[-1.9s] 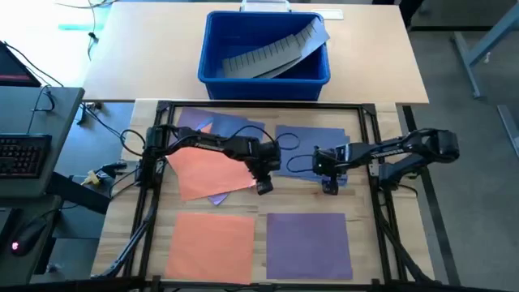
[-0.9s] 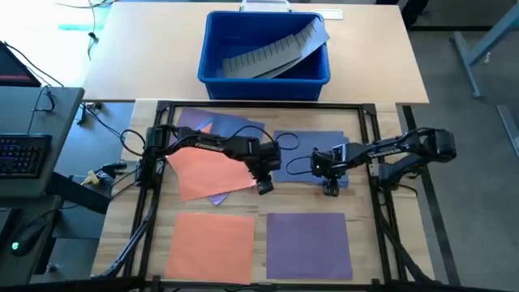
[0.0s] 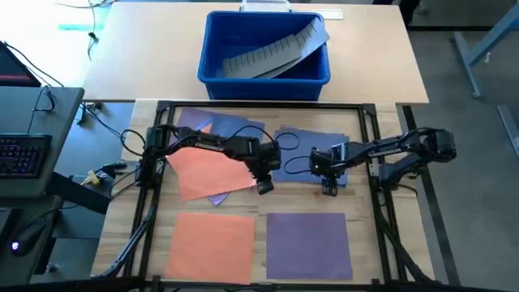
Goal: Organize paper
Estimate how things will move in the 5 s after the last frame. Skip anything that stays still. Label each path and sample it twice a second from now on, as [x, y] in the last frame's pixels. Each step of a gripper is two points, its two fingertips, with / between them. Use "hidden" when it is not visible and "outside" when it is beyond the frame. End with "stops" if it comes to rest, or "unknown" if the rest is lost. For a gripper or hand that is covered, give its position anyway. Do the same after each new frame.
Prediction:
left gripper: [267, 173]/[267, 168] [267, 163]/[268, 158] [271, 152]/[272, 147] [272, 151]/[274, 146] [272, 152]/[274, 147] [272, 152]/[274, 147] [271, 150]/[273, 145] [271, 155]/[273, 150] [272, 162]/[273, 157] [267, 153]/[269, 149] [268, 149]/[270, 144]
right gripper: [327, 174]/[327, 170] [334, 170]/[332, 151] [336, 168]/[335, 145] [336, 174]/[333, 151] [336, 180]/[331, 158] [337, 180]/[332, 156] [333, 185]/[327, 160] [328, 180]/[322, 156] [324, 174]/[319, 150] stops

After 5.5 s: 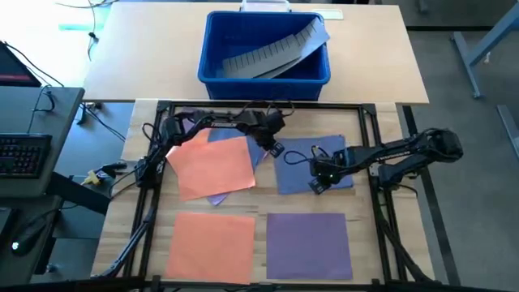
left gripper: [272, 145]/[273, 140] [277, 144]/[279, 139] [259, 147]/[262, 142] [203, 158]/[206, 153] [191, 175]/[193, 170] [193, 181]/[195, 176] stops
right gripper: [322, 178]/[315, 152] [322, 179]/[315, 152] [319, 183]/[311, 154] [282, 165]/[285, 136] [259, 165]/[261, 141] [250, 165]/[249, 143] [245, 165]/[245, 143] [246, 163]/[245, 144] [244, 162]/[242, 145] [240, 160]/[240, 147] [237, 159]/[238, 151]

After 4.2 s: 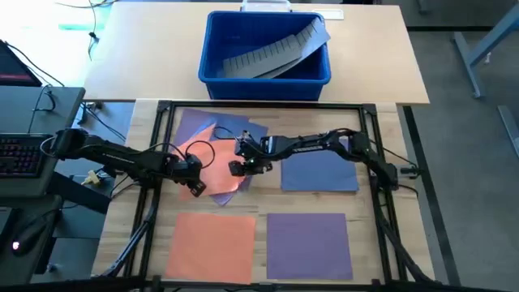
orange paper sheet: [211, 167] [209, 167] [208, 166] [208, 166] [212, 180] [220, 215] [221, 234] [217, 238] [213, 241] [212, 246] [211, 246]
left gripper: [194, 182]/[196, 177] [194, 182]/[196, 177] [194, 181]/[196, 177] [195, 180]/[197, 175] [200, 167]/[202, 163] [196, 165]/[198, 162] [190, 176]/[192, 173] [188, 187]/[190, 184] [186, 198]/[188, 195] [186, 203]/[187, 200] [186, 203]/[187, 200]
right gripper: [242, 161]/[241, 145] [239, 160]/[239, 149] [237, 158]/[238, 152] [238, 158]/[238, 153] [240, 174]/[240, 170] [251, 211]/[251, 207] [255, 232]/[255, 228] [250, 239]/[251, 235] [245, 245]/[246, 241] [246, 253]/[247, 249] [244, 251]/[245, 247]

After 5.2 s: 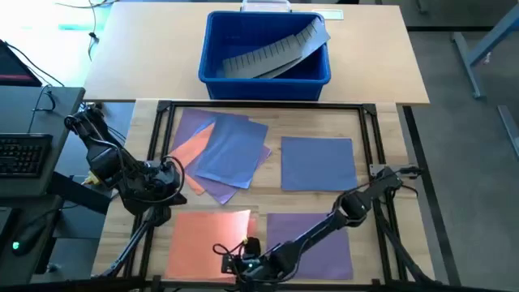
orange paper sheet: [209, 244] [211, 247] [209, 247] [208, 246] [204, 238] [209, 239] [213, 243] [213, 239] [212, 234] [210, 231] [207, 231]
left gripper: [186, 203]/[187, 200] [186, 203]/[187, 200] [179, 222]/[181, 219] [173, 242]/[175, 239] [178, 263]/[182, 261] [199, 274]/[202, 271] [185, 265]/[190, 261] [175, 259]/[180, 256] [168, 256]/[172, 253] [164, 254]/[168, 251] [163, 254]/[167, 251]
right gripper: [242, 247]/[242, 243] [245, 251]/[246, 247] [244, 249]/[245, 245] [243, 247]/[244, 243] [238, 234]/[239, 230] [245, 234]/[246, 230] [251, 248]/[251, 244] [249, 247]/[250, 243] [247, 240]/[248, 236] [243, 237]/[245, 233] [240, 239]/[241, 235]

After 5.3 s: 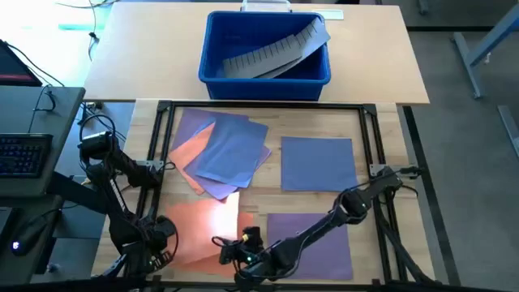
orange paper sheet: [205, 231] [204, 240] [199, 240] [198, 235] [198, 234] [199, 234] [197, 234] [195, 234] [194, 234] [196, 234] [201, 233]
left gripper: [163, 255]/[167, 251] [163, 255]/[167, 251] [163, 255]/[167, 251] [163, 255]/[167, 251] [163, 255]/[167, 251] [163, 255]/[167, 251] [161, 253]/[166, 238] [160, 252]/[164, 224] [165, 243]/[168, 208] [173, 233]/[174, 197] [177, 232]/[178, 197]
right gripper: [238, 240]/[239, 236] [235, 247]/[238, 243] [226, 250]/[225, 236] [225, 246]/[220, 227] [231, 246]/[226, 229] [234, 239]/[231, 224] [232, 238]/[226, 220] [229, 236]/[222, 216] [227, 221]/[220, 202] [229, 209]/[224, 193] [236, 213]/[233, 200]

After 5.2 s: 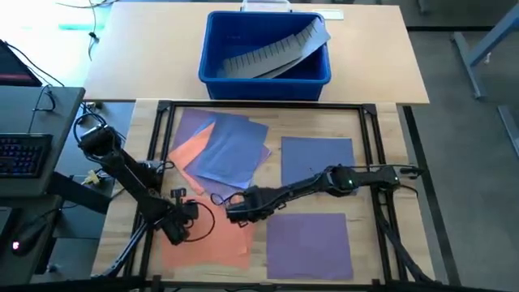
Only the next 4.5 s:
right gripper: [239, 215]/[236, 203] [240, 214]/[237, 202] [239, 214]/[234, 200] [235, 228]/[227, 213] [235, 236]/[229, 224] stops

